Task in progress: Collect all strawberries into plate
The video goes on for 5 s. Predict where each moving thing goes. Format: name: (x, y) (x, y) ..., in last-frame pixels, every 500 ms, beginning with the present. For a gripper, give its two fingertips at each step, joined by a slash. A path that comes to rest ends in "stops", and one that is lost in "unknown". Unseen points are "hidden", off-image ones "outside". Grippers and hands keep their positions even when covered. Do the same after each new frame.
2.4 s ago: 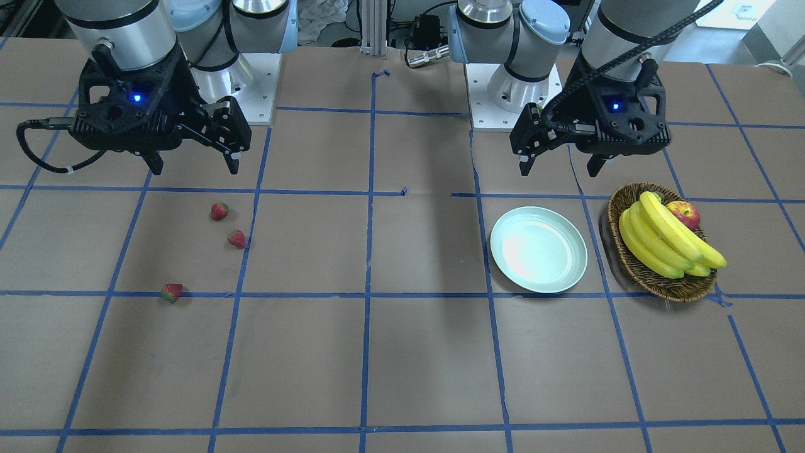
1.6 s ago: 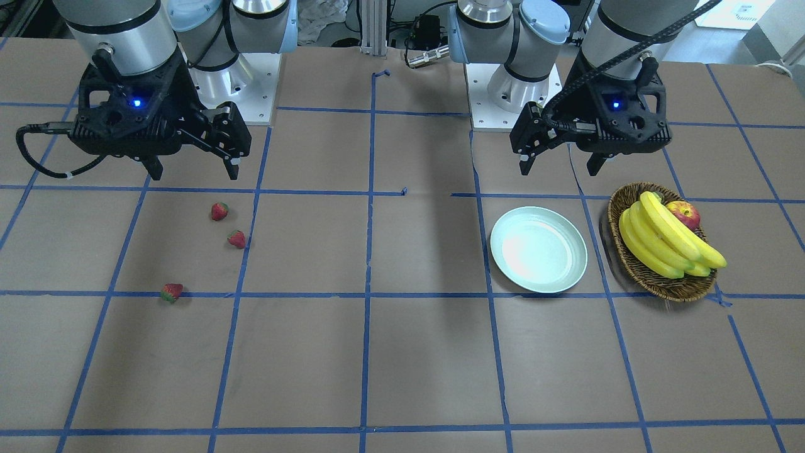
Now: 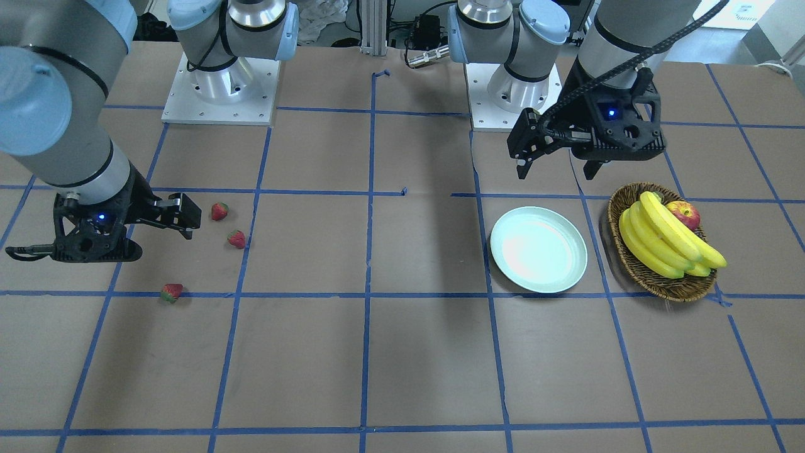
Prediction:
strawberry with green top: (171, 292) (171, 292) (171, 292) (171, 292) (182, 294) (193, 297) (205, 300) hidden hidden hidden hidden
robot's right gripper: (187, 231)/(126, 232) (190, 255)/(136, 261) (197, 269)/(148, 278) (196, 284)/(147, 293) (189, 288)/(146, 295) (179, 293)/(162, 295) (200, 301)/(182, 302) (305, 286)/(288, 285) (374, 261)/(357, 262) (395, 266)/(379, 267) (404, 265)/(370, 268)

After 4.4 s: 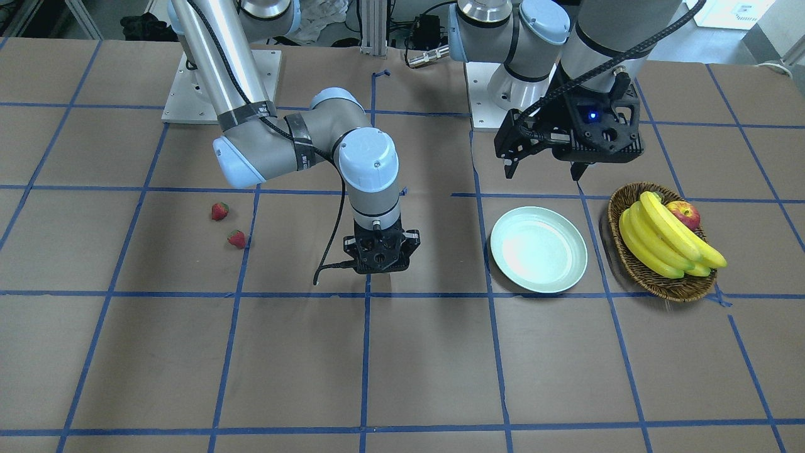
red strawberry: (237, 239) (237, 239) (237, 239) (237, 239) (237, 239) (237, 239) (238, 240) (252, 246) hidden hidden hidden
robot's right gripper: (391, 262)/(375, 264) (401, 267)/(376, 270) (384, 255)/(338, 258) (302, 244)/(254, 247) (253, 229)/(207, 235) (257, 231)/(215, 239) (253, 238)/(222, 243) (247, 243)/(232, 246) (304, 249)/(288, 252) (388, 249)/(373, 250) (416, 241)/(401, 243)

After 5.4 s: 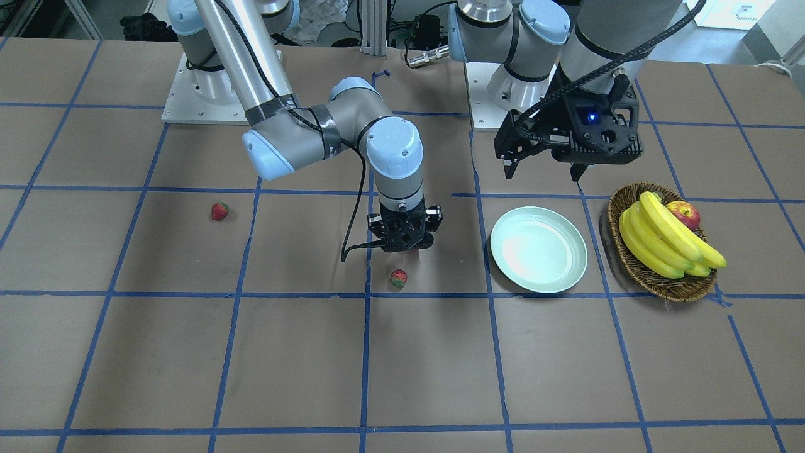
robot's right gripper: (417, 237)/(398, 239) (420, 229)/(377, 233) (333, 224)/(285, 225) (242, 217)/(193, 221) (236, 215)/(191, 220) (244, 210)/(203, 216) (232, 212)/(215, 215) (230, 219)/(215, 222) (283, 235)/(267, 237) (378, 246)/(363, 247) (435, 263)/(420, 263)

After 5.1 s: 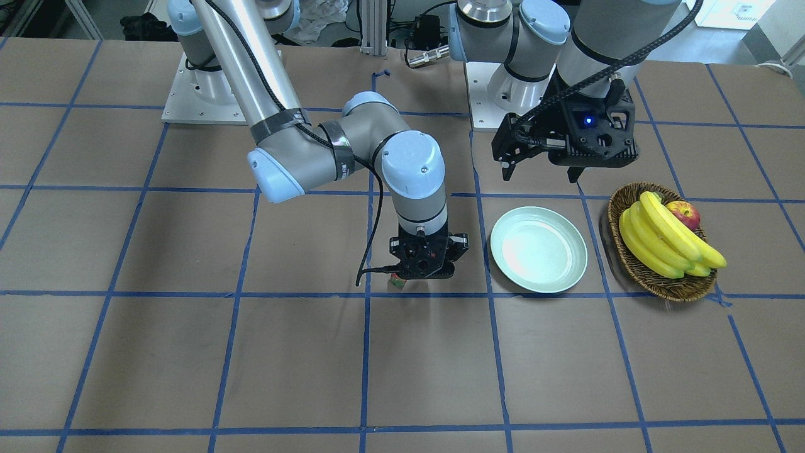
robot's left gripper: (569, 177)/(508, 177) (568, 178)/(508, 177) (568, 178)/(508, 177) (568, 178)/(508, 177) (567, 177)/(507, 176) (567, 177)/(507, 176) (562, 179)/(502, 177) (544, 195)/(487, 193) (510, 244)/(460, 242) (479, 267)/(438, 270) (456, 281)/(419, 285)
robot's right gripper: (438, 264)/(423, 264) (440, 262)/(425, 263) (451, 256)/(414, 258) (412, 232)/(362, 233) (298, 202)/(237, 200) (221, 175)/(154, 168) (214, 155)/(148, 148) (220, 152)/(153, 145) stops

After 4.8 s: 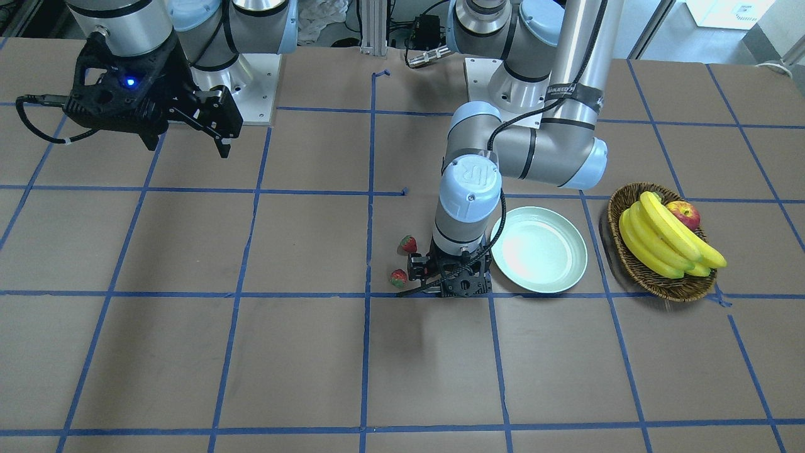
robot's left gripper: (465, 278)/(426, 283) (445, 275)/(411, 278) (446, 272)/(418, 275) (441, 274)/(424, 275) (468, 263)/(450, 265) (524, 250)/(506, 249) (545, 252)/(527, 250) (538, 257)/(494, 251) (469, 246)/(424, 243) (438, 248)/(397, 245) (428, 251)/(393, 249)

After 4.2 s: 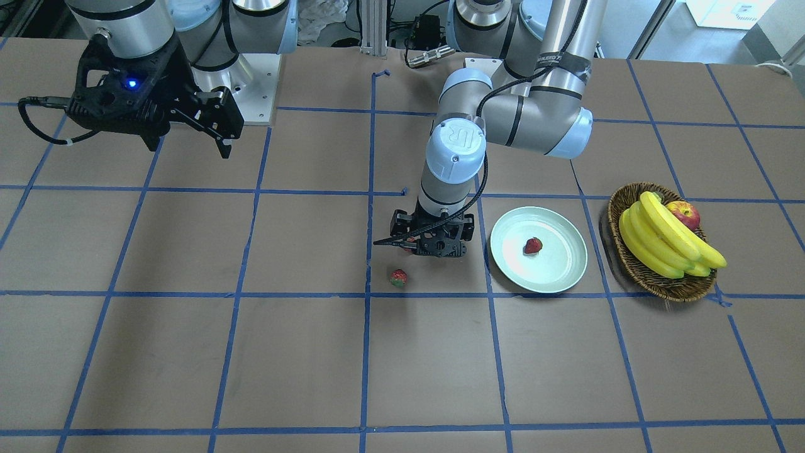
robot's left gripper: (450, 245)/(407, 243) (431, 251)/(393, 248) (421, 251)/(400, 250) (426, 250)/(411, 249) (476, 249)/(459, 249) (519, 249)/(503, 248) (528, 248)/(501, 246) (509, 258)/(463, 255) (456, 276)/(413, 274) (422, 286)/(383, 284) (412, 287)/(387, 285)

